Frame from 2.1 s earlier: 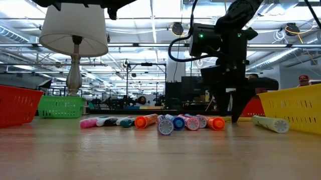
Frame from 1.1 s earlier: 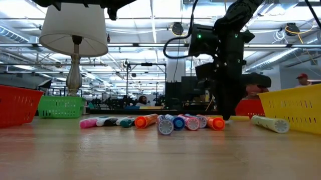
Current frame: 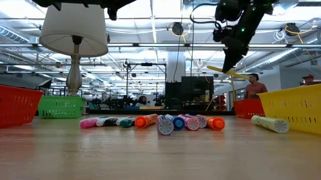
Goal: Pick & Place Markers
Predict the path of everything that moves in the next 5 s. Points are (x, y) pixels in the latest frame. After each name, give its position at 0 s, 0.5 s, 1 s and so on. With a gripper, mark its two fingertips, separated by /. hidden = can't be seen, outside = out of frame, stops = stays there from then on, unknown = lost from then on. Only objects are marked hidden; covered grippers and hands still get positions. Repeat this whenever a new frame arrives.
thin yellow marker: (228, 73) (241, 78) (245, 87) (249, 96) hidden hidden hidden hidden hidden hidden hidden
thick pale yellow marker: (270, 123) (270, 123) (270, 123) (270, 123) (270, 123) (270, 123) (270, 123) (270, 123) (270, 123) (254, 123) (242, 114)
yellow plastic basket: (296, 108) (296, 108) (296, 108) (296, 108) (296, 108) (296, 108) (296, 108) (296, 108) (299, 109) (307, 109) (310, 109)
robot's right gripper: (224, 72)/(224, 72) (237, 77)/(237, 77) (251, 91)/(251, 91) (248, 96)/(249, 96) (250, 96)/(254, 96) (222, 76)/(226, 78) (207, 22)/(204, 29) (234, 61)/(222, 62) (264, 106)/(238, 101) (282, 117)/(254, 112) (265, 126)/(241, 121)

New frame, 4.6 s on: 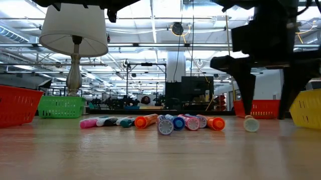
thick pale yellow marker: (251, 123) (240, 112) (230, 100) (217, 77) (199, 23) (196, 20) (192, 16) (189, 13) stops
orange marker: (212, 122) (207, 122) (203, 122) (201, 122) (207, 122) (209, 122) stops
light blue marker: (197, 121) (193, 121) (190, 121) (188, 121) (192, 121) (194, 121) (195, 121) stops
pink marker: (189, 122) (185, 122) (181, 122) (178, 122) (183, 122) (185, 122) (187, 122) stops
dark blue marker: (175, 122) (172, 122) (168, 122) (167, 122) (171, 122) stops
lavender marker: (165, 125) (160, 125) (155, 125) (153, 125) (158, 125) stops
robot's left gripper: outside outside outside outside outside (154, 15)/(154, 14) (156, 15)/(156, 15) (169, 4)/outside (190, 2)/outside (197, 0)/outside outside
robot's right gripper: (276, 116)/(249, 112) (263, 129)/(240, 123) (252, 128)/(247, 127) (217, 77)/(214, 77) (193, 13)/(192, 14) (189, 7)/(188, 8) (187, 12)/(187, 13) (185, 8)/(185, 9) (184, 7)/(183, 8) stops

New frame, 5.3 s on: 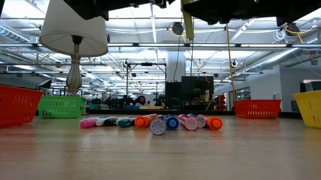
thick pale yellow marker: (187, 13) (188, 10) (184, 8) (179, 7) (130, 11) (50, 18) (11, 46) hidden hidden hidden hidden
robot's left gripper: outside outside outside outside outside (77, 39)/(80, 35) (8, 66)/(14, 64) (1, 81)/(10, 80) outside/(13, 81) (65, 53)/(74, 45) outside
robot's right gripper: (184, 8)/(183, 9) (185, 2)/(184, 3) outside/(185, 0) (185, 1)/(185, 2) (190, 16)/(191, 21) (209, 25)/(212, 28) (215, 20)/(218, 24) (214, 19)/(217, 23) (214, 20)/(217, 24) (214, 20)/(217, 24) (203, 37)/(204, 40)

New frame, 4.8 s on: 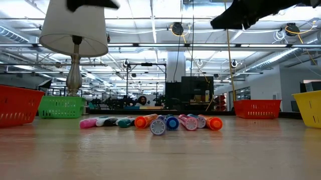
orange marker: (211, 122) (211, 122) (211, 122) (212, 122) (221, 122) (233, 122) (234, 109) (213, 74) (192, 39) (185, 21) (186, 16)
robot's left gripper: (120, 8)/outside (157, 12)/outside (156, 16)/(152, 4) (156, 17)/(152, 5) (156, 18)/(152, 7) (156, 19)/(152, 7) (156, 19)/(152, 7) (156, 19)/(152, 8) (155, 19)/(151, 8) (163, 24)/(162, 17) (169, 25)/(170, 21)
robot's right gripper: (211, 24)/(213, 28) (204, 68)/(196, 65) (222, 117)/(203, 108) (220, 120)/(200, 111) (235, 132)/(214, 124) (262, 138)/(238, 132) (268, 138)/(260, 137) (232, 115)/(228, 114) (186, 44)/(185, 44) (181, 24)/(180, 25) (183, 16)/(182, 17)

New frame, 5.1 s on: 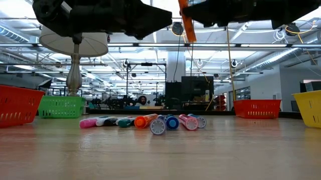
orange marker: (187, 15) (187, 12) (188, 8) (186, 6) (181, 7) (114, 18) (48, 29) hidden hidden hidden hidden
robot's left gripper: (171, 21)/(171, 15) (192, 18)/(195, 12) (198, 17)/(202, 11) (200, 12)/(201, 11) (192, 14)/(193, 13) (133, 34)/(133, 31) (63, 28)/(64, 23) outside outside outside (31, 66)/(40, 50)
robot's right gripper: (182, 11)/(182, 12) (182, 1)/(182, 3) outside outside (192, 15)/(190, 19) (212, 16)/(212, 20) (225, 19)/(224, 24) (224, 17)/(224, 23) (224, 17)/(224, 23) (224, 17)/(224, 23) (212, 14)/(209, 20)

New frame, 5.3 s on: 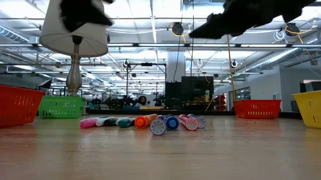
light blue marker: (198, 121) (198, 121) (198, 121) (215, 122) (228, 123) (229, 122) (201, 71) (202, 52) (204, 32) (202, 24) (200, 24)
robot's left gripper: (113, 25)/(112, 4) (156, 22)/(155, 11) (161, 18)/(155, 7) (159, 21)/(152, 11) (159, 21)/(152, 10) (159, 23)/(152, 12) (159, 21)/(151, 9) (165, 34)/(163, 28) (184, 37)/(183, 37) (188, 8)/(188, 3) (189, 6)/outside
robot's right gripper: (197, 33)/(191, 37) (199, 98)/(188, 93) (208, 124)/(191, 115) (245, 137)/(223, 132) (251, 137)/(238, 136) (230, 126)/(226, 126) (197, 72)/(196, 72) (196, 35)/(196, 36) (201, 24)/(200, 25) (200, 22)/(199, 23) (196, 22)/(195, 23)

